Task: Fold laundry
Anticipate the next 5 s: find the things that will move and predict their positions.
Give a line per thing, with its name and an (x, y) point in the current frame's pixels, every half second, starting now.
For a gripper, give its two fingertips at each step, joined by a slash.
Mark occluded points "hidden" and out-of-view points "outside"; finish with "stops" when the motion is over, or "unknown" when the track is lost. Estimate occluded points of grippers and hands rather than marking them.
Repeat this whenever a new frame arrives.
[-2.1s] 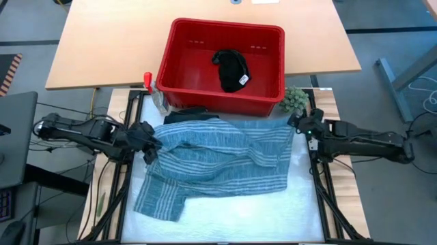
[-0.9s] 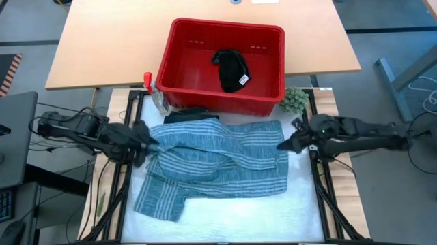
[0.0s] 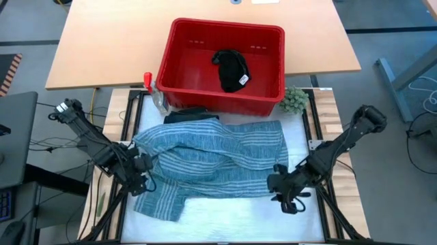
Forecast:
robot's left gripper: (146, 173)/(148, 180) (145, 167)/(152, 176) (147, 164)/(155, 173) (151, 168)/(156, 175) (153, 186)/(153, 186) (149, 198)/(149, 198) (152, 188)/(152, 189) (148, 167)/(154, 176) (153, 165)/(161, 172) (154, 185)/(154, 185) (141, 196)/(141, 196)
robot's right gripper: (271, 200)/(270, 193) (273, 208)/(269, 199) (273, 208)/(268, 199) (277, 199)/(273, 191) (277, 193)/(277, 193) (285, 202)/(285, 202) (286, 198)/(286, 197) (287, 200)/(287, 200) (288, 199)/(288, 199) (288, 199)/(288, 199) (292, 199)/(292, 198)

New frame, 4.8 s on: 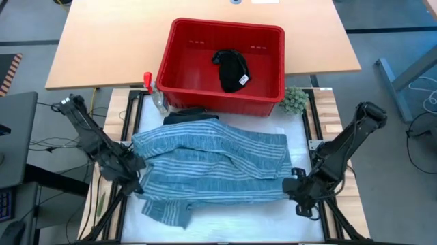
blue striped shirt: (208, 169) (209, 162) (209, 155) (209, 149) stops
robot's left gripper: (143, 194)/(143, 194) (151, 191)/(151, 191) (158, 165)/(158, 165) (151, 136)/(151, 136) (150, 133)/(150, 133) (150, 133)/(150, 133) (149, 133)/(149, 133) (150, 133)/(150, 133) (150, 134)/(150, 134) (149, 136)/(150, 136) (145, 135)/(147, 135)
robot's right gripper: (290, 200)/(290, 200) (292, 183)/(292, 183) (287, 155)/(287, 155) (286, 138)/(286, 138) (276, 130)/(278, 128) (251, 127)/(257, 121) (200, 141)/(201, 130) (200, 145)/(198, 136) (196, 145)/(194, 138) (194, 137)/(194, 137) (202, 120)/(202, 120)

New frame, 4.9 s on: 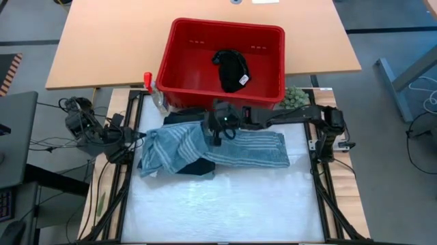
robot's left gripper: (145, 136)/(147, 136) (154, 140)/(155, 140) (156, 137)/(157, 136) (159, 135)/(160, 133) (164, 133)/(165, 133) (160, 126)/(160, 126) (150, 120)/(150, 120) (148, 133)/(146, 135) (165, 152)/(164, 157) (163, 159)/(159, 168) (166, 157)/(163, 166)
robot's right gripper: (200, 123)/(200, 123) (203, 117)/(203, 117) (203, 117)/(203, 117) (203, 117)/(203, 117) (203, 117)/(204, 117) (203, 125)/(204, 124) (204, 123)/(205, 122) (214, 139)/(216, 132) (206, 156)/(208, 148) (204, 160)/(206, 154) (207, 158)/(207, 157)

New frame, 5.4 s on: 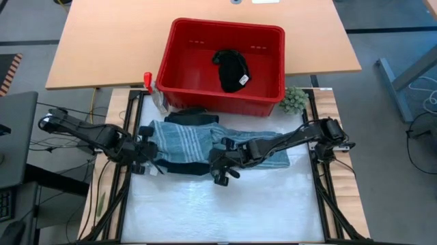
robot's left gripper: (157, 153)/(157, 153) (146, 163)/(146, 164) (146, 157)/(146, 165) (154, 151)/(159, 153) (153, 145)/(158, 148) (150, 139)/(155, 142) (157, 145)/(162, 146) (159, 146)/(161, 147) (160, 137)/(160, 137) (153, 132)/(153, 132) (147, 131)/(150, 132)
robot's right gripper: (212, 164)/(212, 163) (216, 178)/(216, 174) (217, 177)/(217, 170) (217, 179)/(218, 172) (218, 185)/(219, 178) (218, 184)/(219, 178) (221, 184)/(221, 178) (222, 184)/(223, 177) (223, 184)/(224, 177) (223, 182)/(224, 176) (205, 147)/(207, 142)

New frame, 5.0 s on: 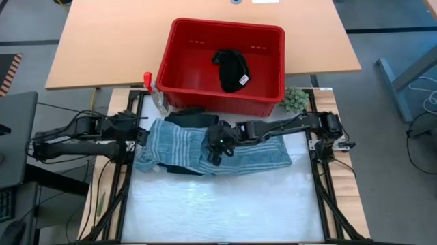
blue striped shirt: (210, 149) (210, 150) (210, 150) (210, 150) (210, 150) (210, 150) (211, 148) (218, 140) (215, 135) (205, 134) (196, 134)
robot's left gripper: (147, 131)/(150, 132) (154, 119)/(157, 121) (162, 129)/(165, 132) (154, 126)/(158, 129) (167, 112)/(169, 115) (178, 128)/(179, 133) (186, 131)/(188, 136) (199, 136)/(202, 140) (203, 140)/(205, 143) (208, 132)/(210, 136) (208, 126)/(211, 130)
robot's right gripper: (205, 147)/(207, 142) (206, 132)/(207, 129) (240, 143)/(241, 140) (270, 147)/(275, 145) (274, 144)/(284, 141) (274, 149)/(281, 147) (280, 137)/(281, 137) (290, 108)/(290, 108) (269, 95)/(270, 94) (248, 91)/(248, 91) (227, 85)/(227, 85)

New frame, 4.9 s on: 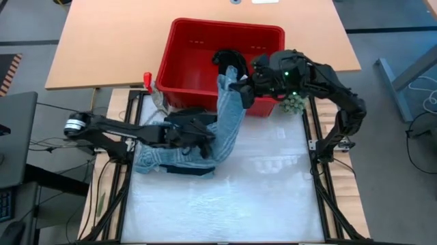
blue striped shirt: (197, 133) (190, 138) (183, 142) (175, 146) (176, 147) (175, 148) (173, 148) stops
robot's left gripper: (213, 134)/(216, 137) (162, 102)/(165, 105) (142, 101)/(143, 104) (144, 103)/(145, 107) (170, 138)/(170, 143) (172, 132)/(172, 138) (163, 140)/(161, 145) (150, 158)/(149, 164) (152, 167)/(151, 173) (165, 159)/(166, 165) (160, 169)/(160, 174)
robot's right gripper: (231, 84)/(231, 84) (187, 91)/(187, 90) (149, 114)/(150, 113) (149, 119)/(153, 116) (202, 121)/(206, 115) (223, 127)/(226, 122) (233, 139)/(235, 136) (229, 141)/(229, 141) (212, 147)/(216, 144) (209, 151)/(216, 145) (207, 142)/(214, 141)

